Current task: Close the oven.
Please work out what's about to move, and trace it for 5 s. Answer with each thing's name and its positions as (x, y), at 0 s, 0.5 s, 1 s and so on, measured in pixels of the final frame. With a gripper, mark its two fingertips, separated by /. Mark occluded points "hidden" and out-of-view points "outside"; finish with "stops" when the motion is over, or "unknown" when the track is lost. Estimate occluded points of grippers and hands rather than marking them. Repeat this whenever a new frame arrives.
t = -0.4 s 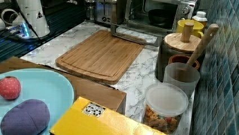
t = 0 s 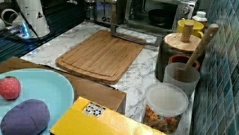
glass oven door with metal handle: (140, 33) (140, 33) (140, 33) (140, 33) (140, 33) (140, 33) (140, 33) (140, 33) (141, 30) (142, 27) (144, 23)
black robot gripper: outside outside outside (128, 26)/(131, 25) (127, 29)/(130, 29) (126, 33)/(129, 33) (126, 36)/(130, 35) (129, 36)/(133, 36) (131, 32)/(135, 32) (133, 27)/(136, 27) (136, 21)/(139, 20)

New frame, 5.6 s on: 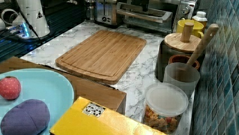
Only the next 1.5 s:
glass oven door with metal handle: (146, 18) (144, 23) (142, 29) (140, 33)

